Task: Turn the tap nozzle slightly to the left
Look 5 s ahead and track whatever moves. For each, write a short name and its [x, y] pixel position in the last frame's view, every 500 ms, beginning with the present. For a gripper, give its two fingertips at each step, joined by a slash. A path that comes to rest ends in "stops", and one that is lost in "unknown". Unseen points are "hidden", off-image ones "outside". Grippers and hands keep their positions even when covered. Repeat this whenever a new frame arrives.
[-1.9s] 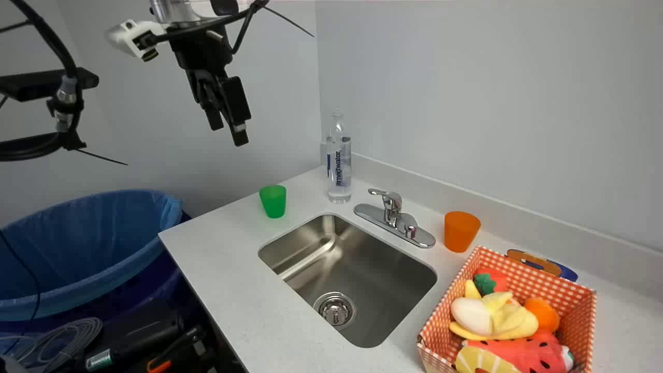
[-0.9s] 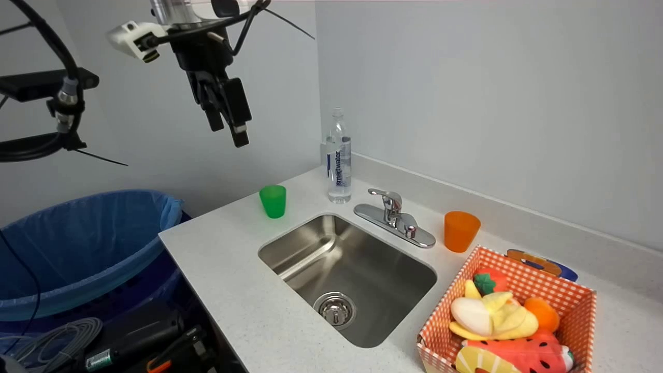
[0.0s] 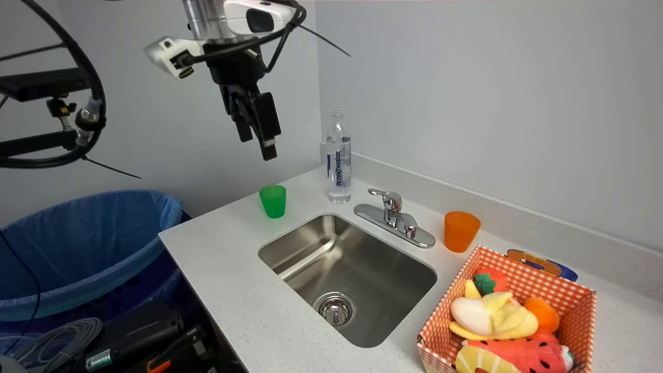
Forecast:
chrome tap nozzle: [405, 224] [405, 224] [405, 224] [405, 224] [405, 224] [405, 224] [405, 224] [405, 224] [404, 224] [389, 223] [384, 222]
gripper: [271, 158]/[249, 142] [303, 182]/[283, 162] [305, 183]/[285, 162] [316, 191]/[295, 170] [374, 201]/[348, 180] [423, 211]/[396, 192] [445, 226]/[420, 206] [444, 237]/[421, 218] [423, 228]/[415, 221] [405, 221]/[405, 221] [381, 203]/[381, 203]

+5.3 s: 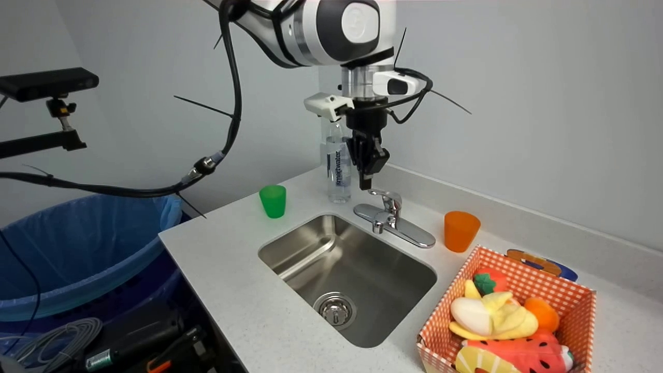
chrome tap nozzle: [382, 221] [382, 221] [382, 221] [376, 218] [369, 214] stops
gripper: [367, 190]/[366, 190] [386, 201]/[386, 201] [401, 226]/[401, 225] [389, 230]/[389, 230] [353, 205]/[353, 205] [341, 199]/[341, 199] [379, 214]/[379, 214] [365, 233]/[365, 233] [368, 216]/[368, 215] [364, 211]/[364, 210] [375, 216]/[375, 215]

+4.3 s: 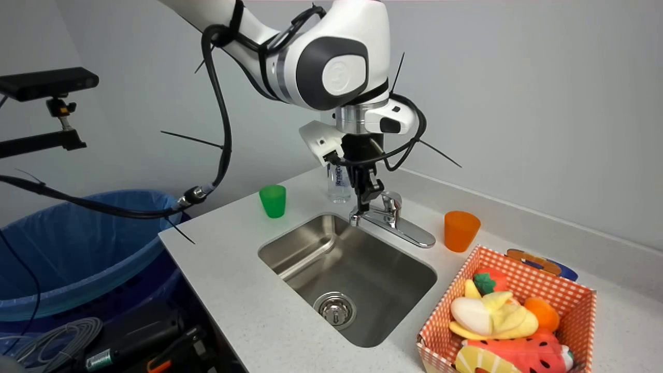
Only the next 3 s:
chrome tap nozzle: [369, 214] [369, 214] [369, 214] [367, 213] [359, 207] [354, 202] [353, 201]
gripper: [364, 212]/[364, 211] [373, 212]/[373, 212] [367, 223]/[367, 223] [362, 228]/[362, 228] [343, 216]/[343, 216] [337, 201]/[336, 201] [338, 174]/[338, 173]

